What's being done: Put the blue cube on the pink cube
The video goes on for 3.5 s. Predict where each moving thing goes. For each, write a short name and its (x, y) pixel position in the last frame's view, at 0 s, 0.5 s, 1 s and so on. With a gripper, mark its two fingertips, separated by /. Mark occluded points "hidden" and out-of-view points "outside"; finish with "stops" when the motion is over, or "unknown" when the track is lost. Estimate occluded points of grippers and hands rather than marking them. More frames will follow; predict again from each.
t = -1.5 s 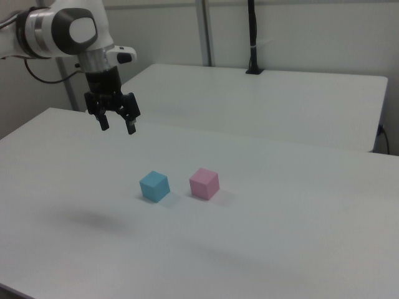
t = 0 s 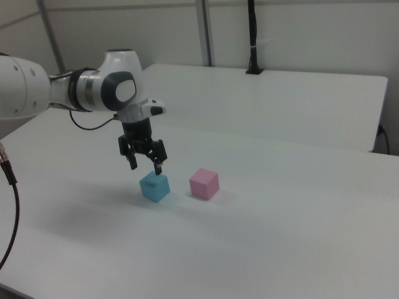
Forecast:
blue cube: (155, 186) (155, 186) (156, 184) (168, 179) (182, 173) (197, 167) (201, 167) (202, 167)
gripper: (159, 174)/(136, 170) (164, 183)/(143, 178) (161, 187)/(148, 183) (178, 162)/(164, 159) (200, 167)/(184, 165) (207, 167)/(191, 165) (214, 167)/(189, 163) (207, 150)/(183, 145)

